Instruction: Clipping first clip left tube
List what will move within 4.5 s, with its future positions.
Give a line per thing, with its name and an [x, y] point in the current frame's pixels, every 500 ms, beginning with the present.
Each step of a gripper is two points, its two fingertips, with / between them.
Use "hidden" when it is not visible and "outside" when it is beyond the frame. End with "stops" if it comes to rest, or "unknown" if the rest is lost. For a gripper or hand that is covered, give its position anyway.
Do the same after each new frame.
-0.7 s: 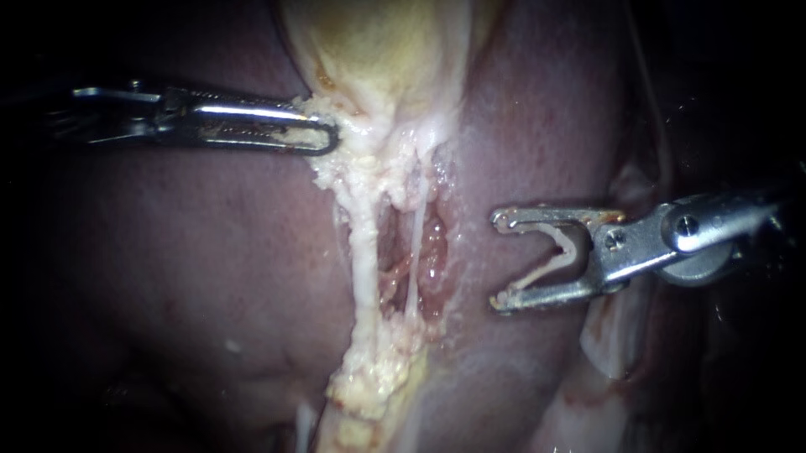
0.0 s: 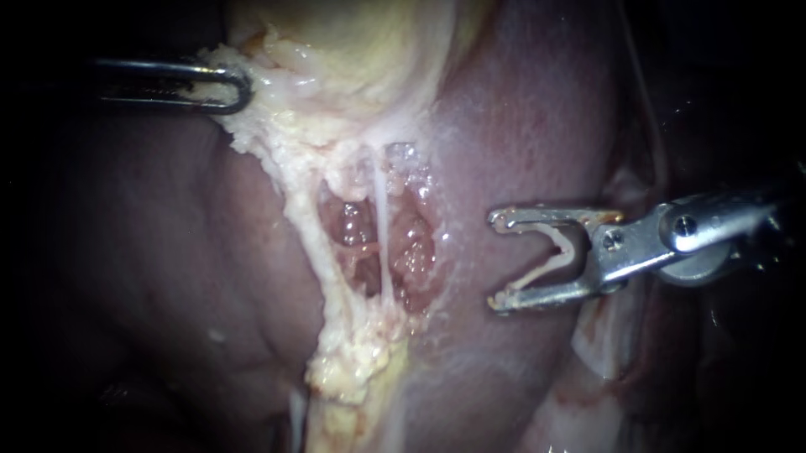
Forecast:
white surgical clip: [536, 258] [453, 286] [385, 305] [370, 303] [369, 292] [355, 304] [339, 331] [323, 352] [312, 349] [314, 345]
thick white duct: [317, 249] [320, 250] [314, 251] [316, 252] [320, 252] [316, 256] [309, 263] [303, 269] stops
left gripper: [249, 88]/[246, 94] [254, 90]/[250, 96] [257, 91]/[253, 98] [259, 93]/[255, 98] [259, 93]/[256, 98] [260, 95]/[257, 100] stops
right gripper: [491, 219]/[490, 303] [408, 250]/[405, 333] [341, 272]/[340, 353] [326, 272]/[326, 351] [328, 262]/[327, 338] [313, 274]/[314, 348] [291, 302]/[295, 374] [272, 327]/[277, 391] [265, 343]/[265, 371] [268, 345]/[268, 360]

